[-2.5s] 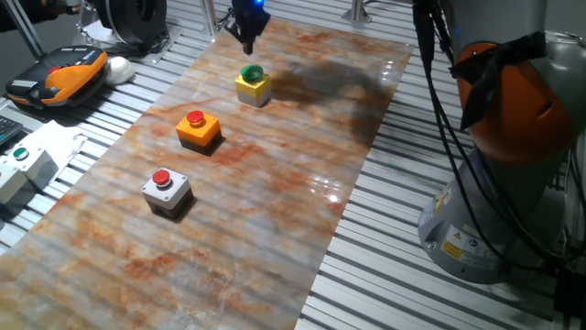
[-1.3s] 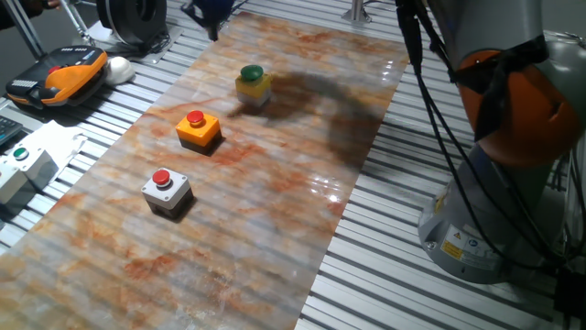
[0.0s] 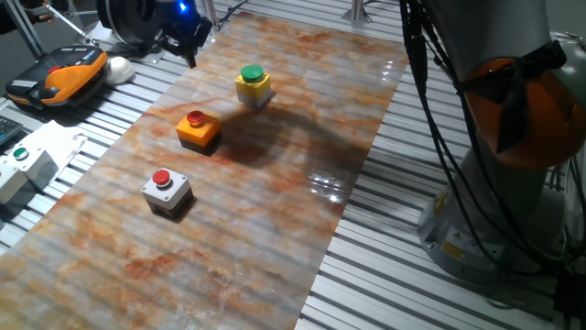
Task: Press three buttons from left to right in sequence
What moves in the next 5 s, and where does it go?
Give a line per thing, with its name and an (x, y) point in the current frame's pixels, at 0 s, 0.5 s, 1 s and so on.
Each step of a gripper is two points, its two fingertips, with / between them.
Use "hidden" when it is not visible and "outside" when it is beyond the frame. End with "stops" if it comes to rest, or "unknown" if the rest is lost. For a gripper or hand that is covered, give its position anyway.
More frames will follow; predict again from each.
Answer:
gripper: (192, 65)/(192, 65) (189, 79)/(189, 79) (190, 86)/(190, 86) (190, 90)/(190, 90) (188, 94)/(188, 94) stops

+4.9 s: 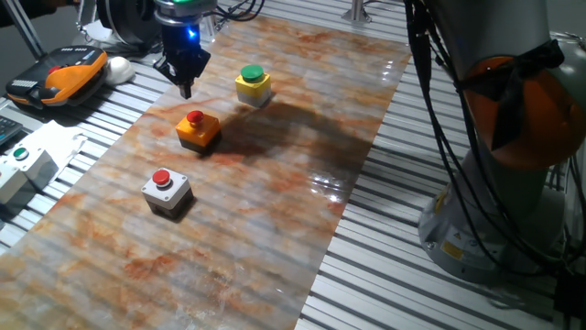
gripper: (186, 96)/(186, 96) (185, 96)/(185, 96) (186, 96)/(186, 96) (186, 95)/(186, 95) (186, 97)/(186, 97) (177, 96)/(177, 96) (175, 101)/(175, 101) (183, 102)/(183, 102) (183, 105)/(183, 105) (186, 106)/(186, 106) (188, 108)/(188, 108)

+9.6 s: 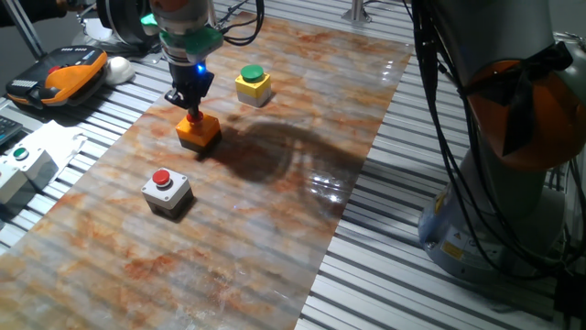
gripper: (193, 114)/(193, 114) (193, 115)/(193, 115) (193, 116)/(193, 116) (193, 116)/(193, 116) (188, 107)/(188, 107) (177, 103)/(177, 103) (164, 109)/(164, 109) (155, 126)/(155, 126) (145, 140)/(145, 140) stops

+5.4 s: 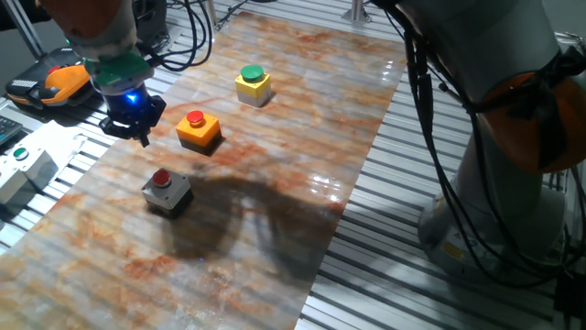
gripper: (144, 142)/(144, 142) (144, 143)/(144, 143) (144, 143)/(144, 143) (144, 143)/(144, 143) (147, 146)/(147, 146) (151, 150)/(151, 150) (159, 158)/(159, 158) (161, 164)/(161, 164) (160, 170)/(160, 170) stops

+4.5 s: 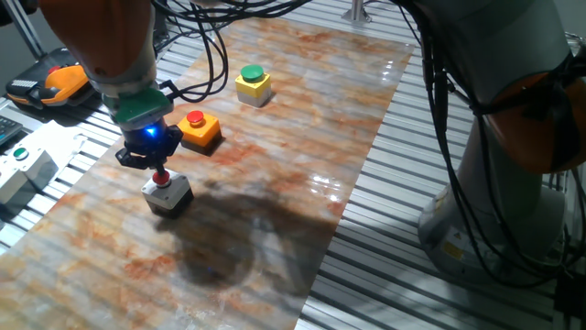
gripper: (160, 171)/(160, 171) (159, 171)/(159, 171) (158, 172)/(158, 172) (158, 173)/(158, 173) (157, 176)/(157, 176) (158, 177)/(158, 177) (160, 178)/(160, 178) (164, 175)/(164, 175) (154, 159)/(154, 159) (155, 153)/(155, 153) (156, 149)/(156, 149)

